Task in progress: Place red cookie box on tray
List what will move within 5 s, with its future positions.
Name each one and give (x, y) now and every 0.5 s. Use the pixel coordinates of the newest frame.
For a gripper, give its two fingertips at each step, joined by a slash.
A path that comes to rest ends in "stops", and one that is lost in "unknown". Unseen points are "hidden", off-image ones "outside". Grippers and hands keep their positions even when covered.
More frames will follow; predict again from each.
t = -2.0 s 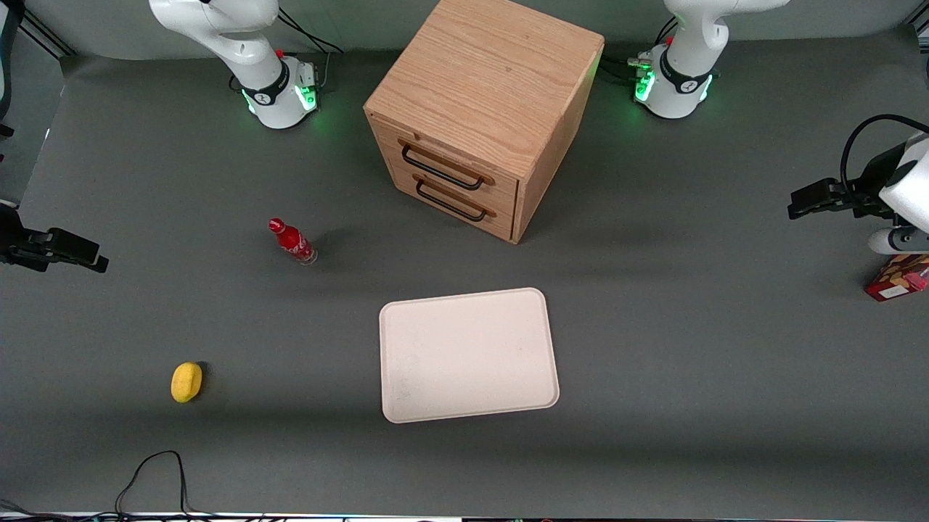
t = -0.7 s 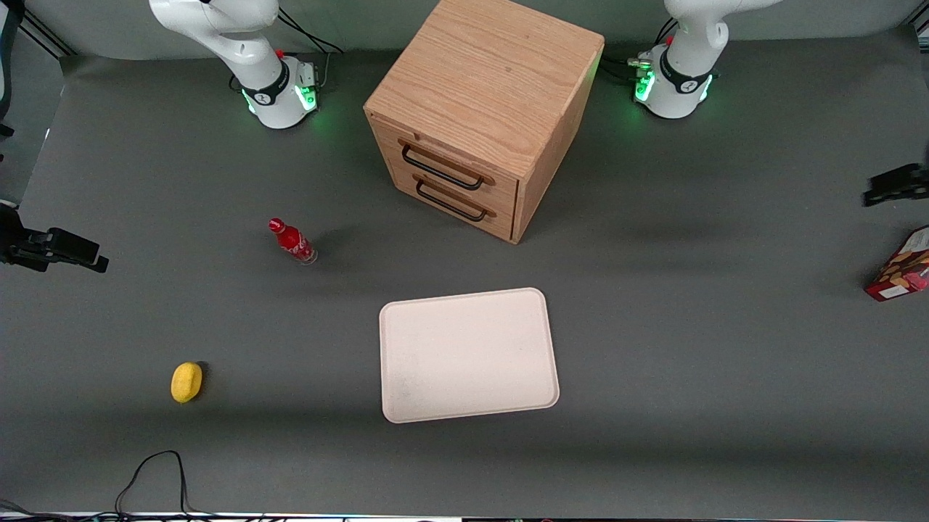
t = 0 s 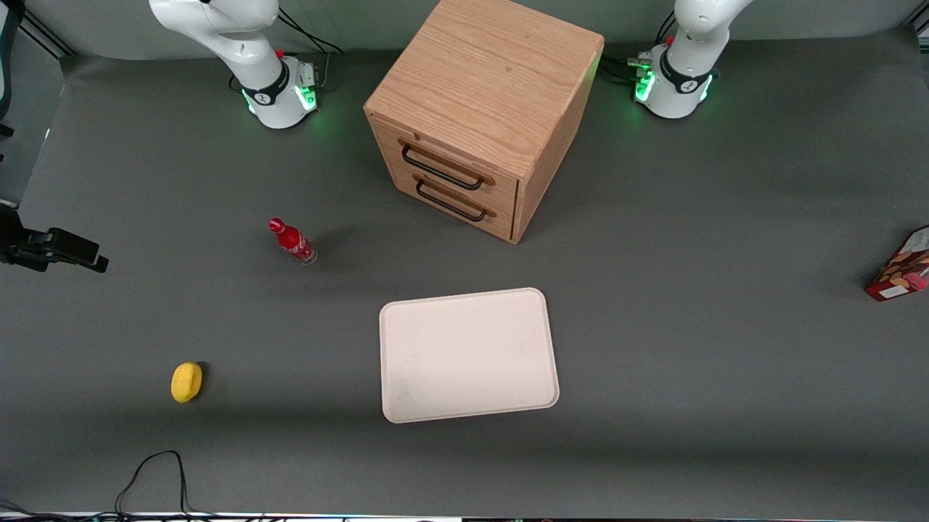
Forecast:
red cookie box: (906, 265) (906, 265) (906, 265) (906, 265) (906, 265) (906, 265) (907, 261) hidden hidden (878, 260) (755, 262)
gripper: outside outside outside outside (918, 232)/outside (916, 245)/outside outside outside outside outside (753, 266)/(755, 265)

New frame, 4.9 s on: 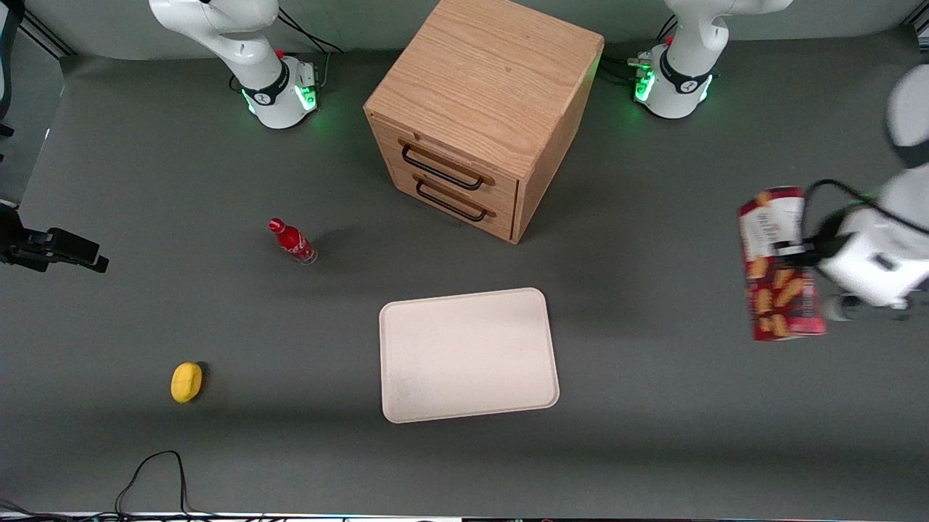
red cookie box: (781, 264) (601, 249) (562, 267) (547, 309) (541, 332) stops
gripper: (783, 264)/(785, 264) (602, 251)/(604, 251) (558, 267)/(560, 266) (545, 311)/(547, 311) (540, 336)/(542, 336) (537, 338)/(540, 337) (527, 343)/(561, 336) (551, 294)/(601, 283) (670, 226)/(734, 217) (790, 215)/(855, 212) (804, 230)/(868, 227)

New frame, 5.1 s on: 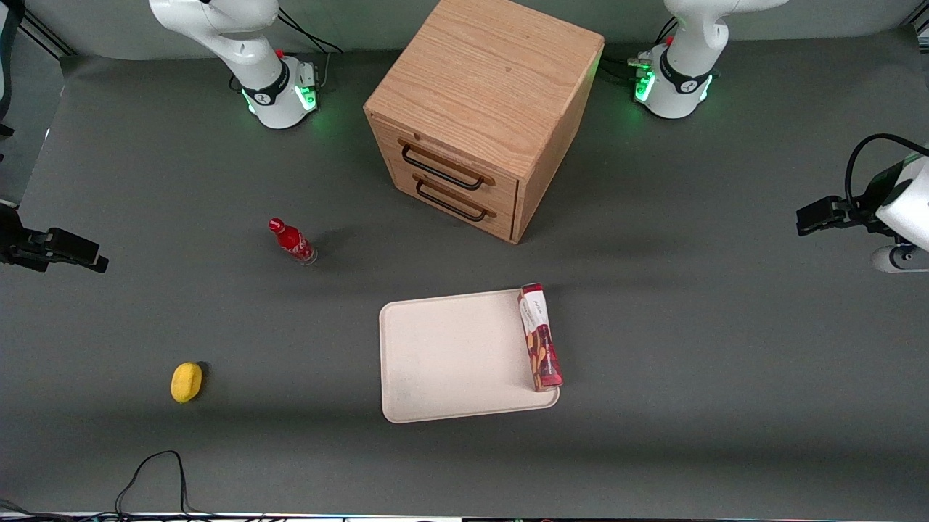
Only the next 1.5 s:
gripper: (802, 230)/(867, 227) (801, 220)/(867, 218) (791, 216)/(854, 217) (789, 216)/(851, 217)

